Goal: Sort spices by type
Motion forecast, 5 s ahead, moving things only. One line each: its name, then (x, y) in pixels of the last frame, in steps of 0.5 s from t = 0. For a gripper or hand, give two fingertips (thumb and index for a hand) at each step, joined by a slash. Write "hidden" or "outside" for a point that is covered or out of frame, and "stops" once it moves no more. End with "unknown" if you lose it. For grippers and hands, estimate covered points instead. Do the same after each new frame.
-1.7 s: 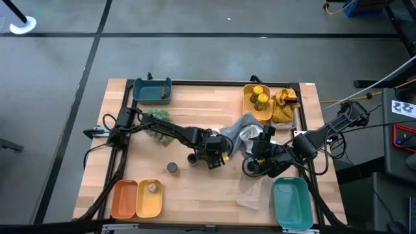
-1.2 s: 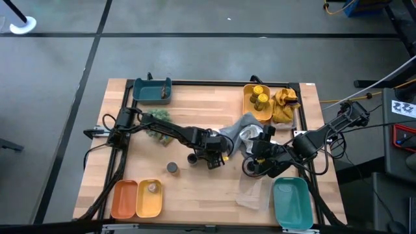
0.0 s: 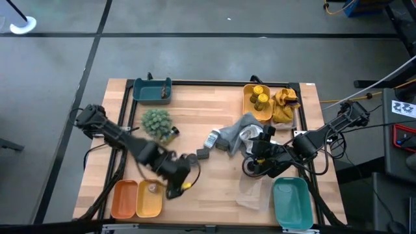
robot's left gripper: (181, 177)/(182, 185) (159, 198)/(161, 206) (153, 200)/(156, 207) (156, 197)/(159, 204) (154, 198)/(158, 205) (155, 198)/(159, 205) (154, 197)/(159, 206) (156, 195)/(162, 204) (153, 177)/(159, 186) (160, 169)/(166, 177) (158, 174)/(164, 182)
robot's right gripper: (246, 153)/(249, 140) (246, 153)/(249, 141) (243, 154)/(247, 142) (243, 155)/(246, 142) (243, 156)/(246, 144) (243, 156)/(246, 144) (243, 156)/(246, 144) (243, 156)/(246, 144) (243, 156)/(246, 144) (242, 159)/(244, 146) (240, 160)/(242, 147)

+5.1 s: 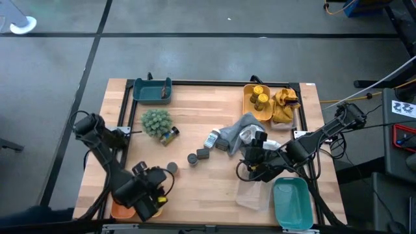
hand on the left: outside outside (5, 69)/(8, 66) (22, 7)/(27, 3) (48, 49)/(43, 53) outside outside outside outside outside outside
hand on the right: outside outside (9, 90)/(26, 75) (42, 39)/(58, 30) (104, 2)/(116, 0) outside outside outside outside outside outside
robot's left gripper: (159, 176)/(164, 185) (160, 180)/(165, 190) (156, 169)/(162, 178) (158, 168)/(163, 177) (165, 169)/(168, 177) (166, 168)/(170, 176) (167, 167)/(171, 175) (172, 165)/(176, 173) (178, 163)/(181, 172) (184, 162)/(187, 171) (186, 161)/(189, 169)

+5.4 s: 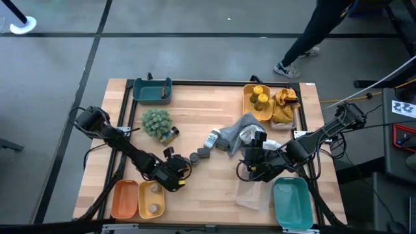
orange spice jar with gray lid: (186, 164) (191, 168) (193, 168) (195, 167) (197, 166) (202, 166) (206, 166) (232, 173) (253, 185) (255, 194) (252, 194)
robot's left gripper: (187, 162)/(189, 168) (190, 165)/(192, 171) (199, 165)/(201, 172) (200, 165)/(201, 172) (200, 165)/(201, 172) (200, 164)/(201, 172) (200, 162)/(201, 174) (200, 161)/(202, 174) (202, 160)/(204, 172) stops
robot's right gripper: (239, 160)/(242, 147) (234, 163)/(237, 150) (209, 166)/(212, 154) (195, 172)/(196, 159) (191, 173)/(191, 161) (191, 173)/(191, 163) (199, 171)/(199, 161) (227, 173)/(228, 162) (253, 190)/(256, 178) (250, 200)/(254, 189) (249, 196)/(252, 186)

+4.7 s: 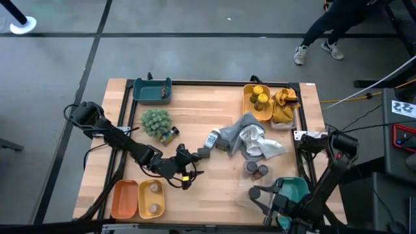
robot's left gripper: (202, 159)/(204, 171) (202, 159)/(204, 171) (202, 159)/(204, 171) (202, 159)/(204, 171) (202, 159)/(204, 171) (202, 160)/(204, 171) (202, 159)/(204, 171) (202, 151)/(205, 162) (192, 148)/(195, 160) (183, 155)/(186, 166) (187, 156)/(190, 167)
robot's right gripper: (250, 197)/(254, 187) (248, 196)/(251, 187) (248, 198)/(251, 188) (243, 198)/(247, 188) (241, 200)/(245, 188) (243, 204)/(246, 192) (245, 205)/(248, 192) (247, 201)/(250, 188) (246, 194)/(250, 181) (236, 183)/(240, 170) (227, 179)/(230, 166)

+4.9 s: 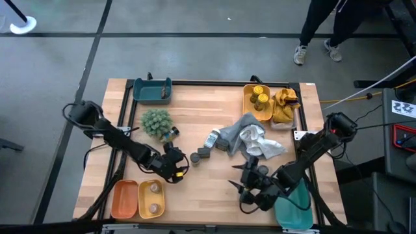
dark spice jar with gray lid: (195, 159) (195, 158) (193, 156) (196, 159) (198, 162) (199, 165) (201, 168) (202, 169) (206, 169) (230, 177) (254, 193)
hand on the right: outside outside outside outside outside outside outside outside outside (343, 4)/(341, 10) (322, 23)/(322, 28)
robot's left gripper: (186, 156)/(189, 166) (193, 155)/(196, 166) (196, 153)/(199, 162) (201, 159)/(202, 165) (205, 165)/(205, 171) (205, 167)/(205, 174) stops
robot's right gripper: (228, 180)/(232, 167) (220, 179)/(222, 165) (217, 176)/(219, 162) (214, 174)/(217, 160) (205, 173)/(208, 159) (199, 174)/(201, 160) (194, 172)/(197, 158) (193, 169)/(195, 160) (197, 172)/(199, 162) (221, 178)/(225, 167) (257, 200)/(261, 188)

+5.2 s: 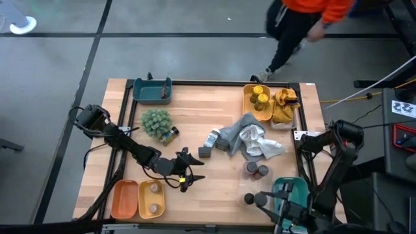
dark spice jar with gray lid: (261, 200) (260, 202) (259, 204) (259, 207) (258, 208) (264, 201) (262, 205) (262, 205) hidden hidden hidden
hand on the left: outside outside outside outside (124, 3)/(122, 5) (141, 8)/(142, 12) (148, 10)/(147, 14) (148, 8)/(147, 12) outside outside outside
hand on the right: (308, 36)/(310, 41) (260, 37)/(262, 42) (211, 39)/(215, 43) (163, 40)/(167, 44) (185, 27)/(189, 32) (189, 36)/(192, 38) (203, 38)/(207, 45) (198, 40)/(203, 47) (170, 29)/(174, 34) (141, 17)/(146, 22) (112, 6)/(117, 9)
robot's left gripper: (205, 165)/(205, 177) (204, 165)/(205, 176) (204, 165)/(206, 176) (204, 165)/(206, 175) (204, 165)/(206, 175) (204, 165)/(206, 176) (204, 165)/(206, 176) (194, 148)/(197, 158) (169, 140)/(175, 148) (162, 134)/(169, 141) (164, 136)/(171, 143)
robot's right gripper: (258, 204)/(261, 193) (267, 216)/(269, 204) (260, 211)/(262, 200) (256, 211)/(259, 201) (254, 214)/(256, 203) (254, 217)/(256, 204) (254, 220)/(256, 206) (254, 221)/(257, 207) (239, 205)/(242, 192) (229, 195)/(232, 182) (228, 195)/(231, 182)

